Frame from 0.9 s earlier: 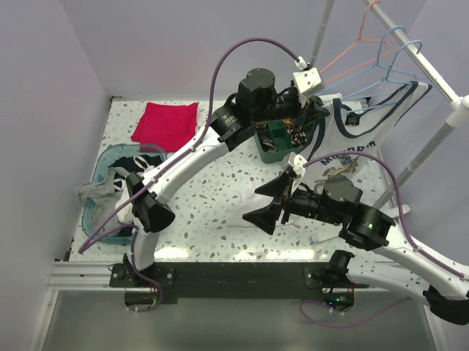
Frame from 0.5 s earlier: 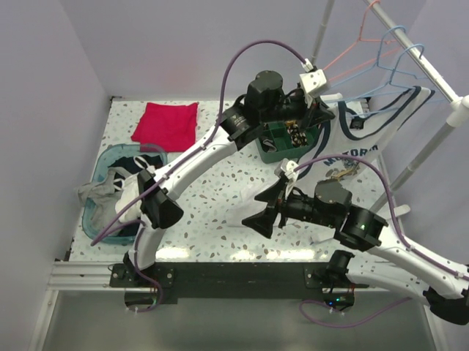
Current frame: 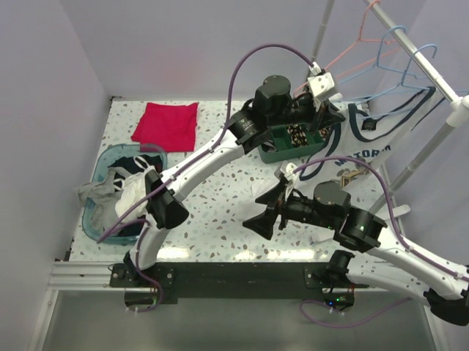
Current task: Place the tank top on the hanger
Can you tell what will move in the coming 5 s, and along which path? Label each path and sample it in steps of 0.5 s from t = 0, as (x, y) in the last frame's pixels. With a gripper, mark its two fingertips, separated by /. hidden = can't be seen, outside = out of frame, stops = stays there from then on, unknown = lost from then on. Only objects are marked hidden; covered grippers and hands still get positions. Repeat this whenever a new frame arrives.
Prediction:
white tank top with navy trim: (354, 154) (358, 158) (357, 160) (357, 162) (358, 162) (358, 162) (359, 162) (360, 162) (371, 158) stops
blue wire hanger: (394, 97) (396, 103) (393, 107) (390, 111) (389, 111) (389, 110) (389, 110) (389, 110) (393, 113) stops
robot's left gripper: (344, 116)/(344, 117) (348, 122)/(348, 123) (347, 127)/(347, 127) (344, 109)/(351, 126) (336, 94)/(346, 118) (293, 86)/(308, 112) (226, 138)/(244, 155) (212, 161)/(229, 175) (211, 165)/(228, 178) (211, 173)/(230, 183) (203, 175)/(228, 182)
robot's right gripper: (243, 223)/(255, 201) (243, 224)/(255, 202) (244, 224)/(256, 202) (244, 224)/(256, 202) (242, 221)/(256, 201) (241, 215)/(261, 201) (243, 209)/(265, 198) (263, 194)/(266, 193) (309, 183)/(311, 183) (295, 183)/(316, 184) (272, 182)/(298, 179)

